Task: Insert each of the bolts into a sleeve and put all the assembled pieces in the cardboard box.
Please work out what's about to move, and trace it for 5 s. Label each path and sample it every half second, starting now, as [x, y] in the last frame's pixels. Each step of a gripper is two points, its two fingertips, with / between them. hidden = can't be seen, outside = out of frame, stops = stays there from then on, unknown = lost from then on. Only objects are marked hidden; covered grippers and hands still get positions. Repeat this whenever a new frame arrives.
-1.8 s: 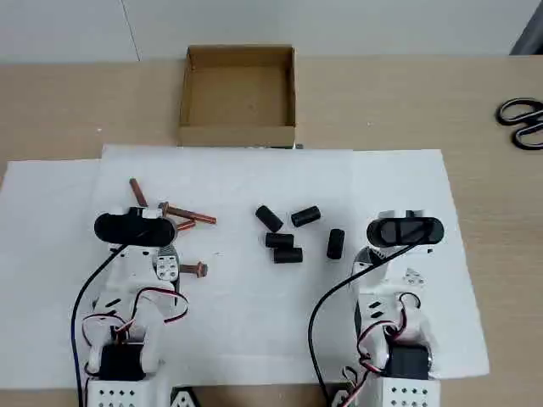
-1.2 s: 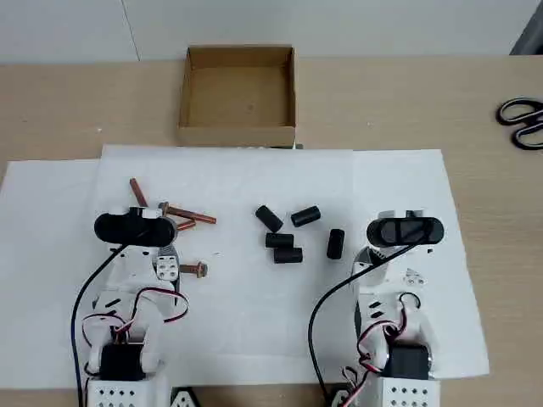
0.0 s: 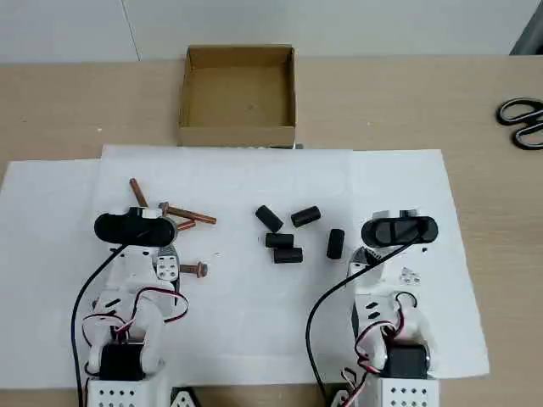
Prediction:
black cylindrical sleeve: [336, 243] [336, 243] [336, 243] [336, 243] [336, 243] [336, 243] [337, 243] [341, 241] [345, 238] [356, 227] [375, 219]
left gripper: [155, 231]/[162, 232] [149, 230]/[156, 231] [143, 228]/[151, 229] [139, 225]/[147, 226] [140, 214]/[153, 217] [138, 216]/[162, 222] [137, 216]/[163, 223] [137, 216]/[163, 223] [137, 216]/[163, 223] [134, 208]/[160, 214] [143, 195]/[170, 201]
right gripper: [368, 237]/[394, 234] [370, 230]/[397, 227] [372, 222]/[400, 220] [371, 219]/[400, 219] [354, 234]/[383, 240] [327, 245]/[353, 248] [328, 243]/[348, 245] [332, 240]/[351, 242] [336, 238]/[354, 239] [348, 226]/[365, 228] [366, 217]/[384, 220]

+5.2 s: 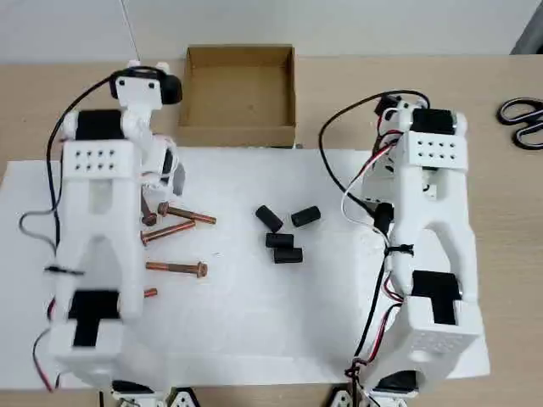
black cylindrical sleeve: [383, 218] [408, 223] [423, 226] [423, 226] [423, 228] [421, 234] [420, 237] [420, 237] [420, 237] hidden hidden
copper-colored bolt: [177, 268] [177, 268] [177, 268] [177, 268] [177, 268] [177, 268] [177, 268] [177, 269] [177, 272] [176, 246] [176, 201]
left gripper: [150, 190]/[178, 196] [127, 194]/[154, 194] [115, 209]/[139, 214] [128, 229]/[142, 249] [149, 236]/[153, 261] [168, 248]/[168, 275] [176, 255]/[174, 281] [177, 261]/[176, 280] [179, 267]/[177, 279] [179, 239]/[181, 249] [176, 189]/[185, 198]
right gripper: [374, 216]/[392, 220] [400, 220]/[417, 225] [415, 222]/[433, 228] [415, 222]/[433, 228] [414, 224]/[432, 231] [412, 230]/[430, 237] [411, 232]/[429, 239] [411, 232]/[429, 239] [411, 232]/[429, 239] [410, 222]/[428, 228] [407, 204]/[427, 209]

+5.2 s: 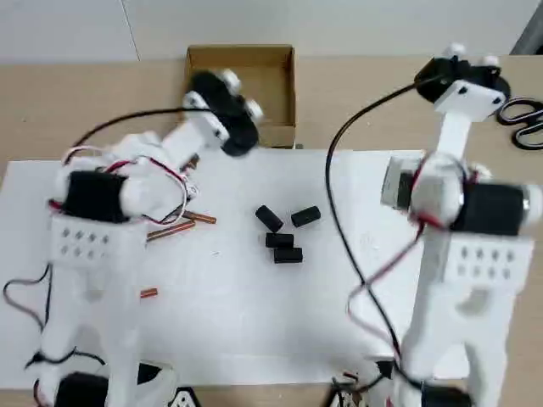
black cylindrical sleeve: hidden [371, 244] [320, 254] [278, 271] [267, 284] [273, 283] [272, 283] [267, 285] [270, 284] hidden hidden
copper-colored bolt: [176, 183] [153, 183] [167, 200] [209, 220] [246, 238] [254, 246] [250, 245] [249, 244] [255, 258] [257, 267] [257, 273]
left gripper: [176, 170]/[187, 178] [145, 168]/[162, 168] [151, 187]/[170, 180] [193, 208]/[211, 201] [234, 227]/[254, 222] [243, 234]/[262, 230] [239, 232]/[257, 227] [238, 231]/[256, 227] [244, 245]/[262, 242] [246, 254]/[265, 251] [245, 258]/[265, 255]
right gripper: [406, 197]/[426, 202] [370, 230]/[391, 230] [310, 253]/[329, 247] [266, 271]/[286, 261] [254, 284]/[275, 273] [260, 281]/[281, 271] [259, 281]/[280, 272] [255, 284]/[276, 274] [259, 285]/[279, 274] stops

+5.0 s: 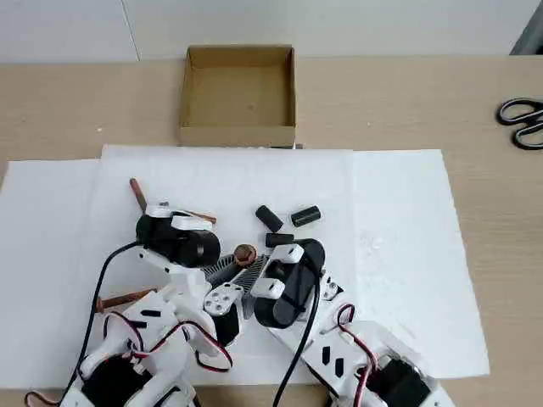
black cylindrical sleeve: hidden [266, 276] [273, 268] [293, 250] [311, 229] [309, 181] [288, 112] [267, 83] hidden hidden hidden
copper-colored bolt: [257, 273] [268, 275] [274, 268] [293, 250] [311, 229] [309, 181] [288, 113] [268, 82] hidden hidden hidden
left gripper: [245, 258]/[265, 255] [246, 246]/[279, 253] [227, 234]/[252, 241] [186, 224]/[195, 226] [165, 234]/[173, 235] [169, 238]/[176, 238] stops
right gripper: [257, 289]/[275, 275] [258, 282]/[275, 268] [263, 272]/[281, 259] [281, 249]/[301, 240] [298, 228]/[319, 221] [297, 180]/[317, 174] [278, 112]/[297, 106] [258, 83]/[275, 79] [257, 95]/[280, 89] [266, 96]/[293, 89] [265, 130]/[291, 121]

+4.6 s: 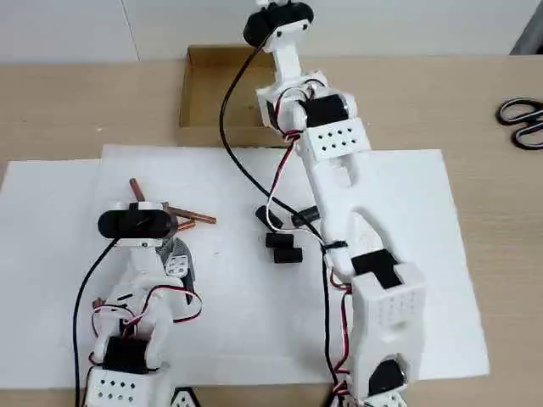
left gripper: [169, 236]/[176, 237] [169, 236]/[176, 237] [169, 236]/[176, 237] [169, 236]/[176, 237] [168, 235]/[176, 236] [168, 235]/[176, 236] [163, 223]/[172, 222] [155, 202]/[166, 200] [147, 182]/[161, 177] [142, 187]/[157, 173] [142, 199]/[158, 181]
right gripper: [268, 95]/[295, 88] [264, 138]/[289, 129] [260, 182]/[284, 170] [257, 217]/[279, 203] [259, 220]/[278, 207] [261, 223]/[277, 211] [293, 220]/[309, 213] [345, 215]/[362, 213] [397, 209]/[415, 214] [427, 256]/[446, 264] [439, 279]/[457, 288]

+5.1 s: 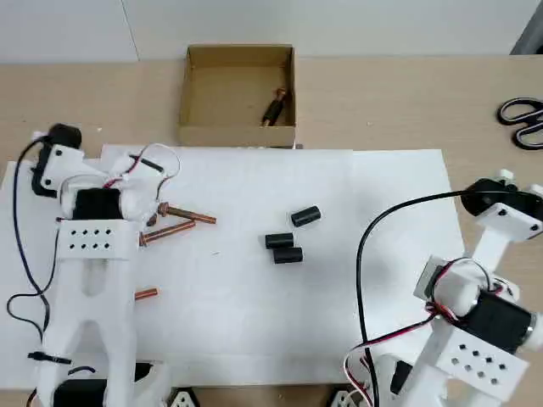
black cylindrical sleeve: hidden hidden hidden hidden hidden hidden hidden hidden hidden [384, 215] [342, 208]
copper-colored bolt: [187, 214] [187, 214] [187, 214] [187, 214] [187, 214] [187, 213] [187, 211] [182, 197] [173, 141] [156, 100] [129, 117]
left gripper: [143, 201]/[159, 182] [153, 209]/[167, 188] [161, 214]/[173, 193] [164, 216]/[176, 196] [167, 217]/[178, 198] [171, 216]/[181, 201] [174, 212]/[181, 203] [170, 196]/[178, 187] [161, 136]/[171, 128] [139, 89]/[153, 80] [106, 99]/[129, 88]
right gripper: [440, 282]/[459, 291] [440, 282]/[459, 291] [440, 282]/[459, 291] [440, 282]/[459, 291] [440, 282]/[459, 291] [440, 282]/[459, 291] [440, 282]/[459, 291] [435, 275]/[454, 283] [409, 242]/[430, 247] [372, 217]/[395, 217] [329, 210]/[353, 205]

